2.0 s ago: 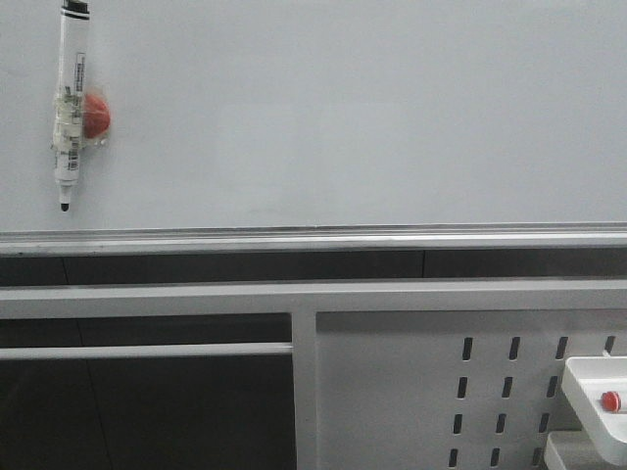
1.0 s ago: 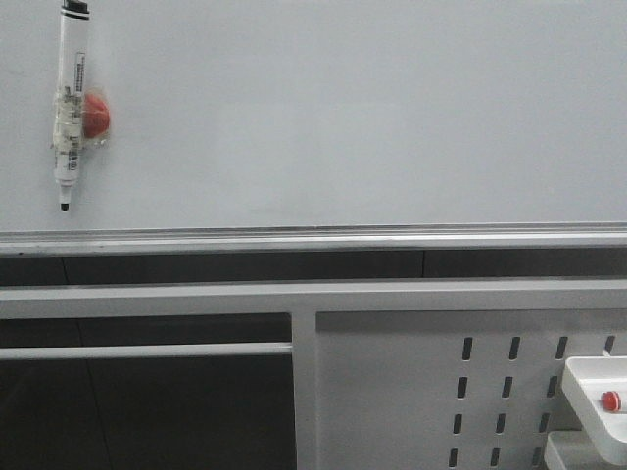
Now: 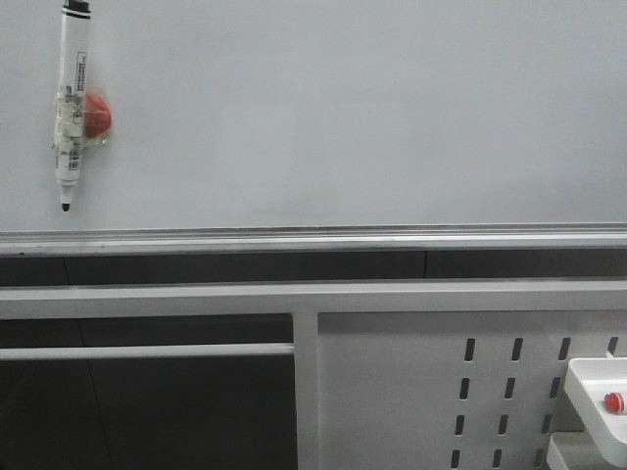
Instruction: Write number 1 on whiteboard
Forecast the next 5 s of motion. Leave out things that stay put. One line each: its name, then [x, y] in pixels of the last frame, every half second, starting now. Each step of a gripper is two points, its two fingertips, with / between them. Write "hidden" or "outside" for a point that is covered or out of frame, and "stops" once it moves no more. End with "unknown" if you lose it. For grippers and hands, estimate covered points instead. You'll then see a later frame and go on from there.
white marker with taped red magnet: [73, 106] [73, 106] [73, 106] [73, 106] [73, 106] [73, 105] [70, 104] [146, 103] [220, 102] [214, 98] [208, 98]
left gripper: outside outside [90, 133]/[47, 126] [94, 146]/[54, 134] [98, 159]/[61, 142] [101, 166]/[66, 148] [105, 166]/[69, 151] [170, 184]/[132, 158] [231, 199]/[191, 160] [224, 192]/[184, 150] [218, 179]/[176, 130]
right gripper: outside outside outside outside outside outside outside outside [364, 40]/[391, 26] [246, 55]/[291, 41] [156, 66]/[212, 54]

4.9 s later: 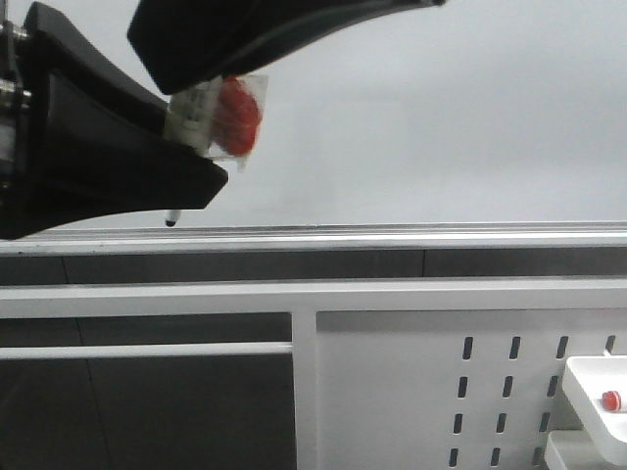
white marker with taped red magnet: [210, 96] [200, 104] hidden hidden hidden hidden hidden hidden hidden [347, 5] [341, 3]
left gripper: [219, 186]/[178, 142] [212, 152]/[167, 82] outside outside outside outside outside outside outside outside outside
right gripper: [152, 67]/[211, 54] [174, 62]/[219, 54] outside outside outside outside outside outside outside outside outside

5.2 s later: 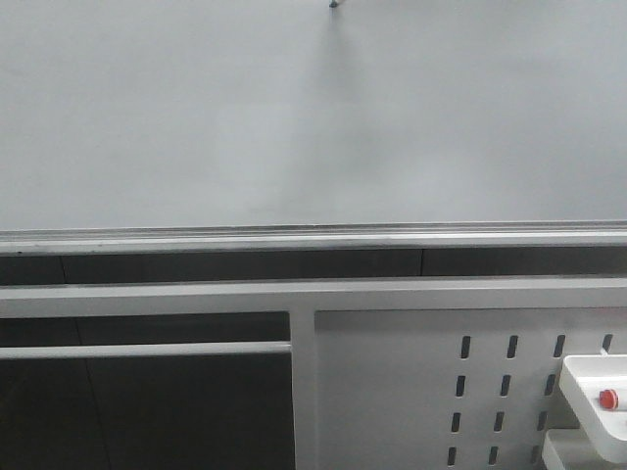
white marker with taped red magnet: [337, 2] [337, 2] hidden hidden hidden [135, 23] hidden hidden hidden hidden hidden

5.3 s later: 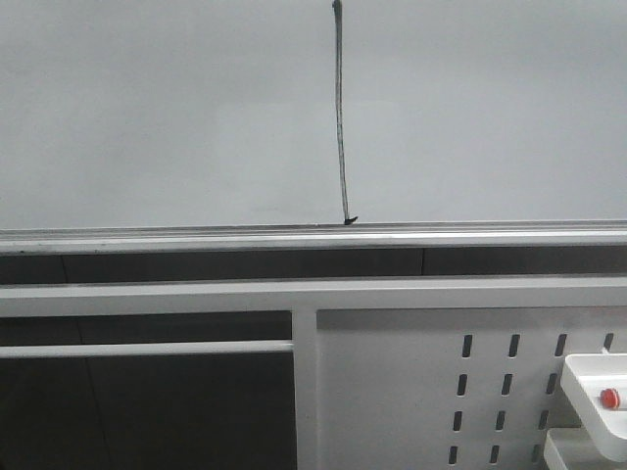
white marker with taped red magnet: hidden hidden hidden hidden hidden hidden hidden hidden [7, 5] hidden [233, 14]

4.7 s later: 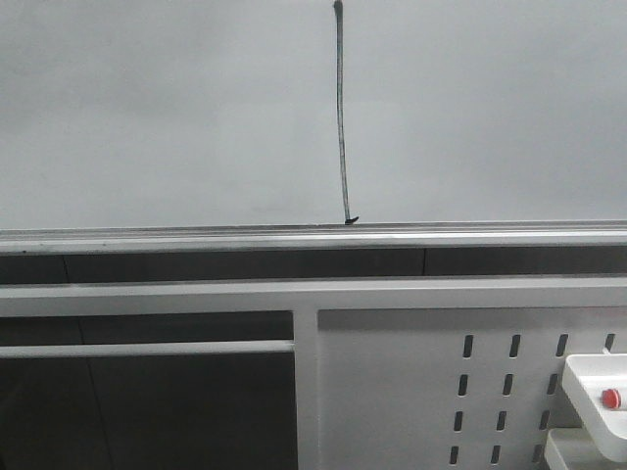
white marker with taped red magnet: hidden [233, 14] [190, 20] [203, 46] [218, 54] [216, 55] [215, 60] [237, 49] [243, 47] [242, 50] [240, 54]
left gripper: outside outside [204, 10]/[167, 22] [216, 60]/[180, 74] [231, 75]/[194, 90] [230, 85]/[193, 96] [229, 88]/[196, 94] [254, 75]/[227, 86] [261, 72]/[234, 84] [225, 53]/[194, 59] [181, 29]/[143, 27]

